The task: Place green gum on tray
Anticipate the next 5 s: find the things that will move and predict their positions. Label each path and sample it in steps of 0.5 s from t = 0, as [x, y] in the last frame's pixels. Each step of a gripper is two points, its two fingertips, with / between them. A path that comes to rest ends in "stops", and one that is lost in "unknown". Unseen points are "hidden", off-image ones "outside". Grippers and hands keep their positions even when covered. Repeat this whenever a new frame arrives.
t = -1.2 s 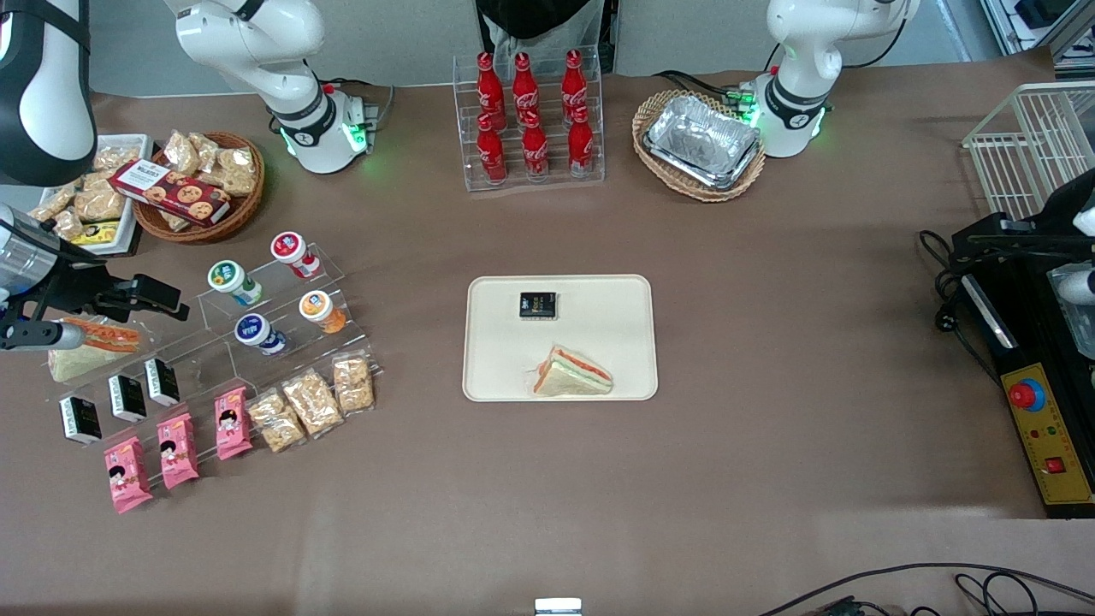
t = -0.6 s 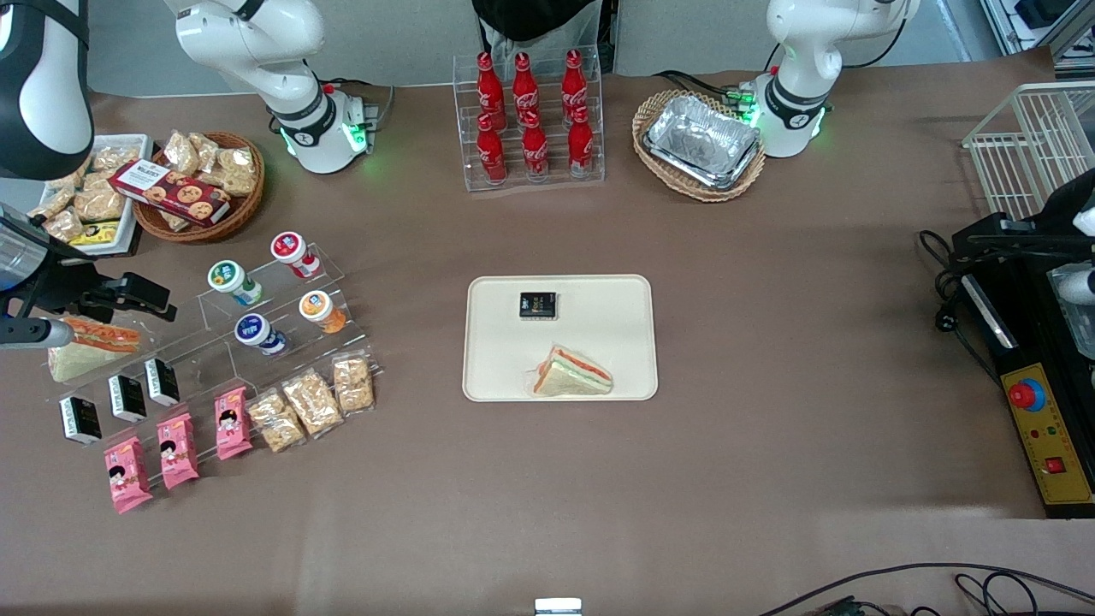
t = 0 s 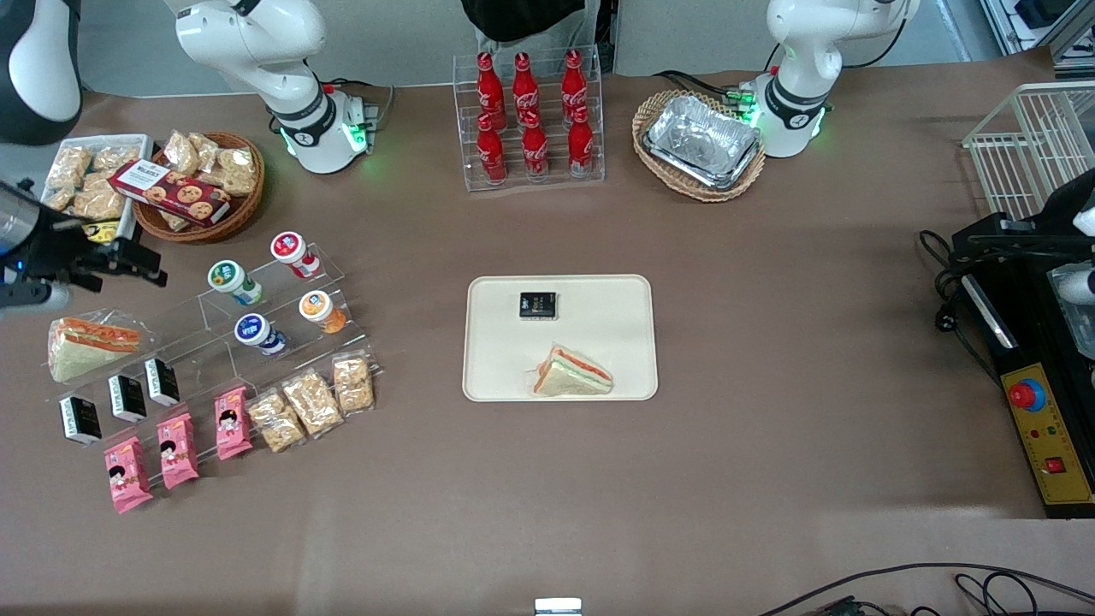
green-lidded gum bottle: [234, 282] [234, 282] [234, 282] [234, 282] [234, 282] [229, 285] [239, 290] [322, 291] [405, 293] [470, 294] [487, 297]
gripper: [106, 288]/[164, 283] [138, 246]/[191, 240] [167, 251]/[217, 245] [191, 270]/[239, 264] [211, 279]/[257, 273] [223, 281]/[251, 278] [194, 280]/[225, 276] [168, 239]/[206, 237] [363, 256]/[396, 260] [462, 282]/[489, 285] [471, 287]/[498, 291]

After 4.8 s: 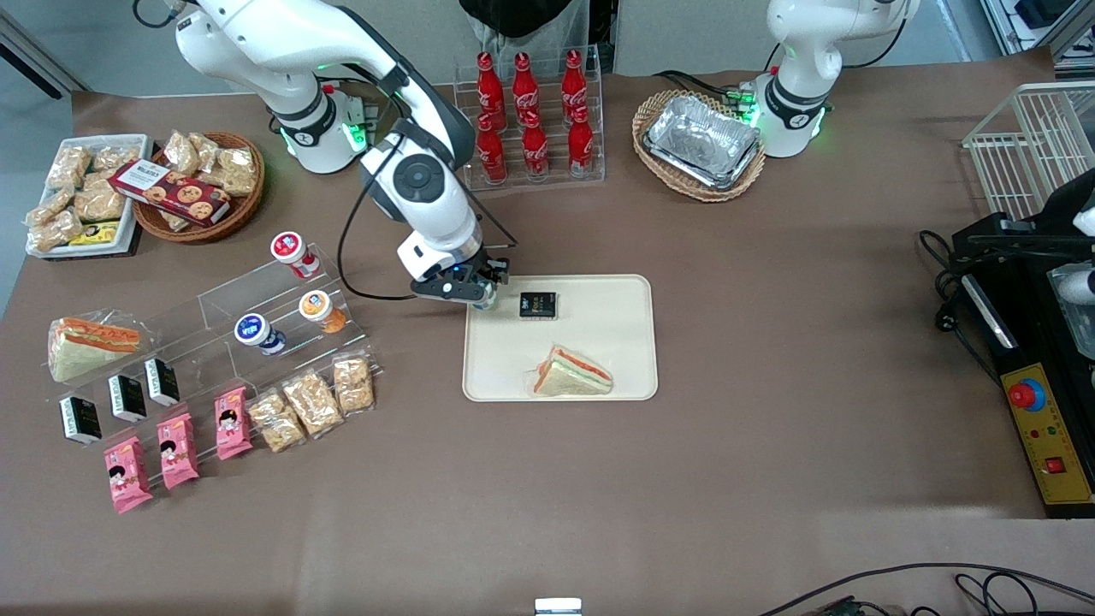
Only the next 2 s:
gripper: [470, 284]/[497, 287] [480, 294]/[505, 297] [474, 293]/[511, 298] [430, 303]/[476, 311] [268, 302]/[321, 309]

